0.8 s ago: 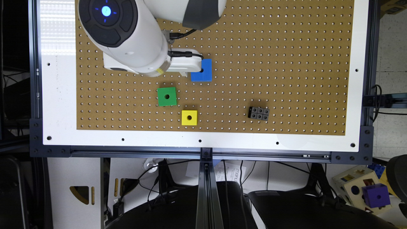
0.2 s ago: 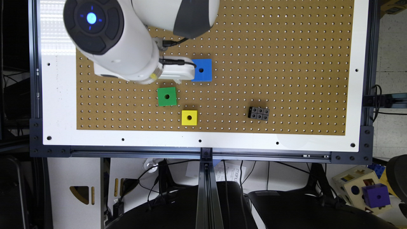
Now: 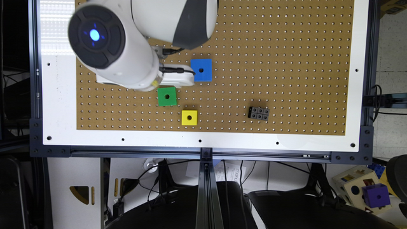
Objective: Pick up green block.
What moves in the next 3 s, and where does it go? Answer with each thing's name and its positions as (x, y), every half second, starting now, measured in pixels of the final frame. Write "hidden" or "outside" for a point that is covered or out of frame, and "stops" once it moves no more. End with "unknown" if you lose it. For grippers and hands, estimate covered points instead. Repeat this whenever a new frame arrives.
green block: (167, 97) (167, 97) (167, 97) (167, 97) (166, 96) (162, 94) (158, 93)
gripper: (162, 83) (164, 92) (168, 97) (169, 102) (167, 101) (163, 100) (159, 98)

